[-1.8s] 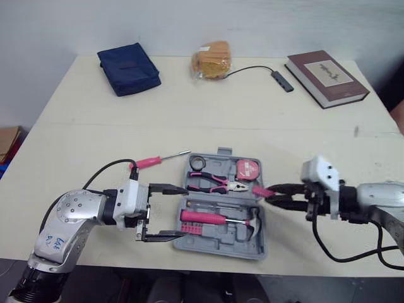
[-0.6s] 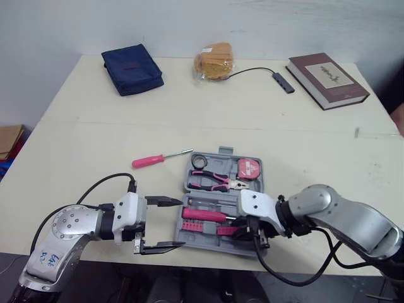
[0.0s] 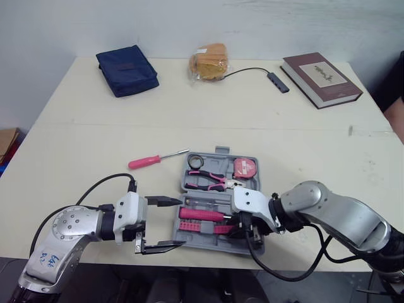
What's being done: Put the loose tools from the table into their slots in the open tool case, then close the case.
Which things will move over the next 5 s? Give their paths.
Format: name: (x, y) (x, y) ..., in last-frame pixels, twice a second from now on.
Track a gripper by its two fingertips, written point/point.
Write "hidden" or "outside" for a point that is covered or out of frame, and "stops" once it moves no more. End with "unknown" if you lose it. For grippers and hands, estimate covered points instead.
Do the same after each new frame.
pink-handled screwdriver: (158, 160) (158, 160) (158, 160) (158, 160) (158, 160) (158, 160) (158, 160) (158, 160) (158, 160) (159, 158) (170, 160)
left gripper: (183, 202)/(186, 242) (183, 200)/(187, 240) (180, 197)/(185, 237) (175, 195)/(180, 233) (148, 188)/(158, 221) (57, 171)/(83, 188) (65, 170)/(89, 186) (98, 164)/(116, 181) (131, 159)/(142, 176) (151, 155)/(158, 170) (159, 159)/(163, 169)
right gripper: (226, 222)/(227, 235) (230, 219)/(231, 227) (234, 216)/(235, 220) (239, 213)/(240, 217) (271, 202)/(266, 210) (385, 173)/(359, 195) (394, 181)/(366, 200) (356, 173)/(332, 195) (318, 164)/(298, 190) (295, 159)/(277, 188) (296, 164)/(279, 193)

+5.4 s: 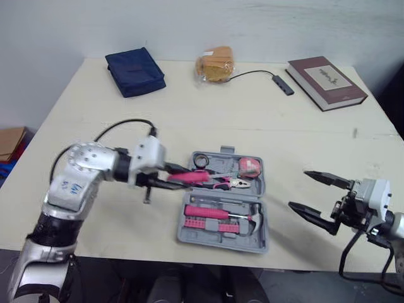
pink-handled screwdriver: (200, 177) (213, 218) (221, 236) (223, 232) (220, 233) (218, 237) stops
left gripper: (191, 172)/(191, 186) (199, 212)/(198, 225) (205, 229)/(204, 241) (207, 225)/(206, 236) (208, 221)/(205, 241) (220, 213)/(214, 248) (226, 214)/(219, 244) (222, 226)/(219, 236) (221, 235)/(220, 238) (216, 233)/(215, 236) (184, 197)/(183, 200)
right gripper: (303, 172)/(288, 203) (296, 195)/(287, 231) (293, 206)/(286, 244) (292, 208)/(287, 246) (293, 209)/(286, 247) (293, 210)/(286, 247) (293, 211)/(285, 248) (292, 212)/(285, 249) (293, 212)/(285, 248) (293, 208)/(283, 242) (290, 202)/(288, 211)

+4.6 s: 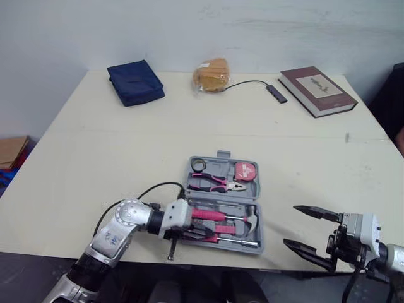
pink bit holder: (226, 229) (226, 229) (224, 228) (221, 223) (220, 217) (220, 217) (220, 217) (220, 217) (220, 211) (219, 205) (218, 199)
pink-handled screwdriver: (217, 239) (217, 239) (215, 238) (212, 232) (212, 226) (212, 226) (212, 226) (212, 226) (211, 221) (211, 214) (210, 208)
gray plastic tool case: (222, 203) (222, 203) (220, 203) (217, 199) (216, 193) (216, 193) (216, 193) (216, 193) (215, 188) (215, 182) (214, 177)
left gripper: (215, 232)/(213, 235) (176, 188)/(175, 191) (180, 190)/(180, 192) (186, 186)/(185, 189) (176, 175)/(179, 181) (157, 152)/(170, 167) (163, 155)/(178, 165) (178, 163)/(189, 166) (180, 161)/(187, 164) (179, 157)/(183, 160) (177, 153)/(179, 157)
right gripper: (293, 206)/(283, 240) (290, 201)/(289, 204) (263, 200)/(262, 203) (249, 193)/(249, 196) (256, 179)/(253, 184) (282, 159)/(268, 169) (267, 163)/(258, 167) (256, 166)/(248, 169) (254, 164)/(247, 167) (254, 161)/(248, 164) (254, 157)/(249, 160)

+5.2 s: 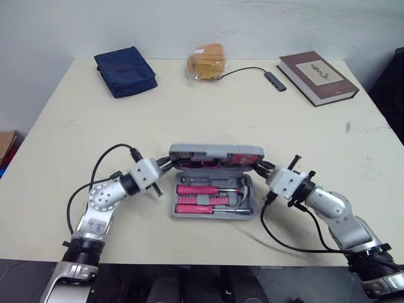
gray plastic tool case: (215, 181) (223, 202) (223, 202) (223, 202) (223, 200) (218, 194) (217, 193) (215, 193) (213, 194) stops
left gripper: (175, 157)/(177, 160) (142, 181)/(149, 199) (145, 164)/(151, 177) (174, 167)/(177, 174) (199, 173)/(199, 175) (192, 185)/(192, 187) (212, 171)/(212, 174) (221, 173)/(220, 175) (225, 179)/(224, 182) (229, 186)/(228, 188) (179, 176)/(183, 194)
right gripper: (256, 160)/(252, 164) (287, 177)/(280, 189) (299, 192)/(293, 201) (272, 213)/(268, 218) (247, 224)/(247, 227) (245, 194)/(244, 196) (262, 198)/(261, 201) (257, 201)/(257, 204) (246, 202)/(245, 204) (235, 202)/(234, 204) (275, 189)/(271, 208)

